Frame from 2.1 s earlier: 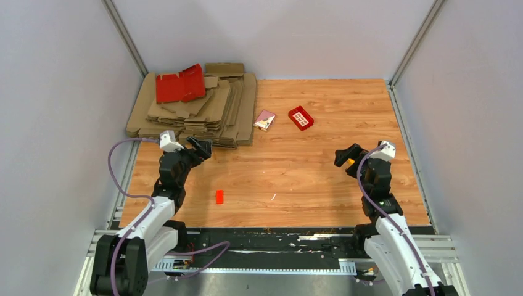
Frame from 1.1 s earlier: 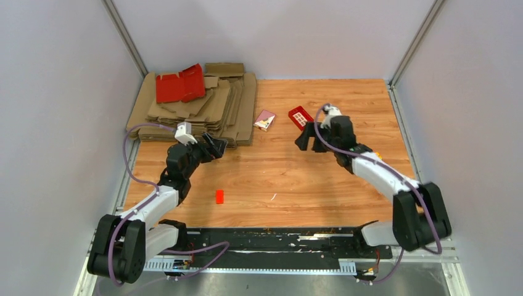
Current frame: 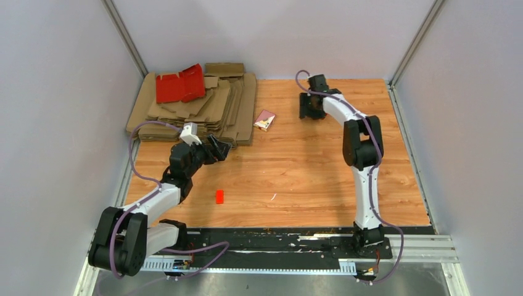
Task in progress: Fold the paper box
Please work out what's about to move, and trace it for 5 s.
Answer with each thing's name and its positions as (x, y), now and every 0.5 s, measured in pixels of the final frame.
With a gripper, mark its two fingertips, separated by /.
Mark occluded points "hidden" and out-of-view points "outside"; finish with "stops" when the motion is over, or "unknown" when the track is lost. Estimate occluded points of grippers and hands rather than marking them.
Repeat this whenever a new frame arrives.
pink and white card pack: (265, 120) (265, 120) (265, 120) (264, 121) (266, 122) hidden (326, 114) stops
robot's left gripper: (214, 147)/(229, 144) (214, 147)/(229, 144) (214, 146)/(229, 143) (214, 146)/(229, 143) (214, 146)/(229, 143) (213, 147)/(228, 144) (190, 109)/(211, 104) (181, 95)/(201, 92) (184, 84)/(201, 84) (190, 91)/(204, 92) (193, 87)/(209, 91)
robot's right gripper: (304, 118)/(316, 118) (287, 123)/(305, 123) (260, 111)/(276, 107) (257, 114)/(273, 106) (274, 126)/(291, 118) (320, 125)/(339, 125) (291, 134)/(312, 131) (283, 151)/(301, 145) (279, 159)/(296, 152) stops

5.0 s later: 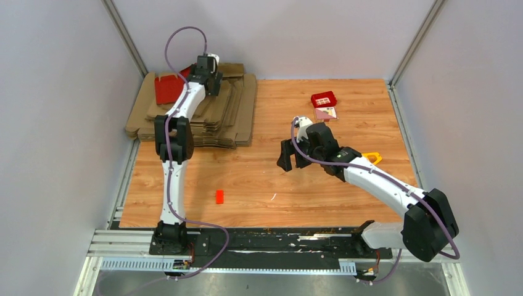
red paper box: (180, 85) (178, 83) (182, 78) (201, 65) hidden (264, 163) (263, 163) (263, 163) (263, 161) stops
robot's left gripper: (194, 87)/(210, 91) (196, 91)/(202, 92) (196, 85)/(196, 85) (220, 72)/(220, 72) (259, 128)/(259, 128) (267, 163)/(270, 165) (264, 162)/(274, 168) (237, 139)/(251, 142) stops
robot's right gripper: (278, 163)/(295, 156) (278, 163)/(294, 156) (278, 163)/(294, 156) (279, 161)/(295, 155) (299, 163)/(319, 159) (310, 168)/(332, 173) (301, 182)/(321, 189) (283, 184)/(301, 188) (281, 177)/(291, 178) (290, 163)/(292, 163) (289, 159)/(303, 159)

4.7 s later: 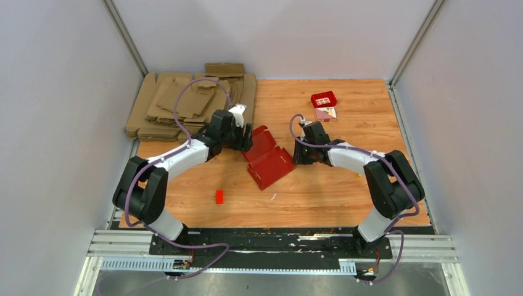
red paper box: (267, 158) (265, 157) (265, 157) (273, 161) (278, 164) (281, 166) (284, 165) (284, 165) (285, 166) (285, 167) (281, 166)
robot's left gripper: (239, 140)/(252, 144) (235, 136)/(248, 140) (238, 137)/(251, 140) (251, 146)/(255, 147) (255, 156)/(256, 156) (258, 163)/(261, 163) (263, 154)/(270, 155) (267, 164)/(274, 166) (262, 151)/(270, 151) (270, 154)/(270, 154) (267, 151)/(267, 151)
robot's right gripper: (293, 161)/(296, 161) (289, 163)/(303, 163) (286, 170)/(302, 170) (287, 170)/(302, 171) (295, 170)/(310, 173) (297, 175)/(309, 179) (297, 170)/(308, 174) (300, 166)/(312, 169) stops

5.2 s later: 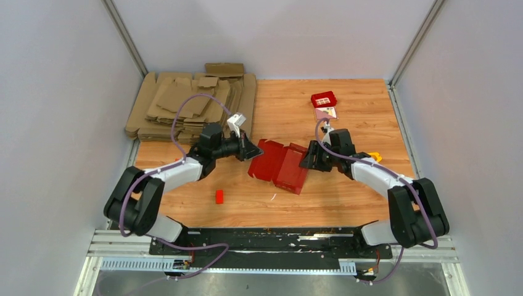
robot's left gripper: (263, 151)/(263, 151) (258, 156)/(259, 156) (259, 161)/(263, 163) (258, 161)/(262, 164) (259, 160)/(259, 160) stops
robot's right gripper: (300, 164)/(310, 166) (292, 162)/(298, 161) (289, 163)/(292, 161) (288, 163)/(290, 161) (285, 162)/(298, 155) (289, 172)/(307, 166) (288, 176)/(305, 171) (288, 175)/(304, 172) (293, 173)/(304, 174) (291, 174)/(299, 176) (293, 174)/(295, 175)

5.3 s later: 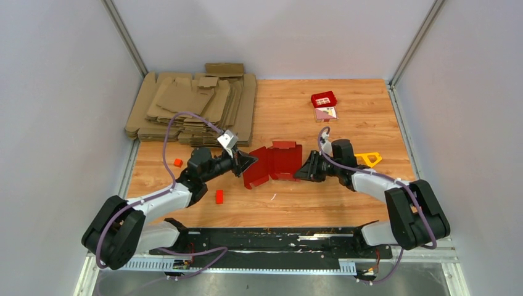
robot's right gripper: (293, 175)/(296, 176) (296, 178)/(300, 179) (297, 176)/(303, 177) (299, 175)/(307, 174) (301, 174)/(307, 173) (304, 175)/(307, 174) (303, 178)/(304, 178) (300, 181)/(301, 181) (298, 177)/(298, 177) (295, 176)/(295, 177) (291, 175)/(295, 178)

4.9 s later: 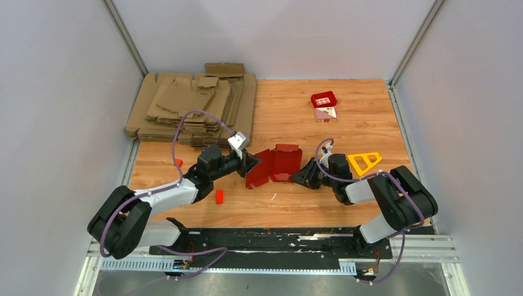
robot's right gripper: (291, 176)/(294, 178) (297, 166)/(309, 167) (288, 177)/(301, 176) (278, 185)/(294, 179) (279, 184)/(298, 176) (283, 182)/(302, 176) (278, 188)/(297, 179) (277, 187)/(297, 178) (276, 187)/(294, 180) (278, 184)/(297, 181) (285, 185)/(301, 183)

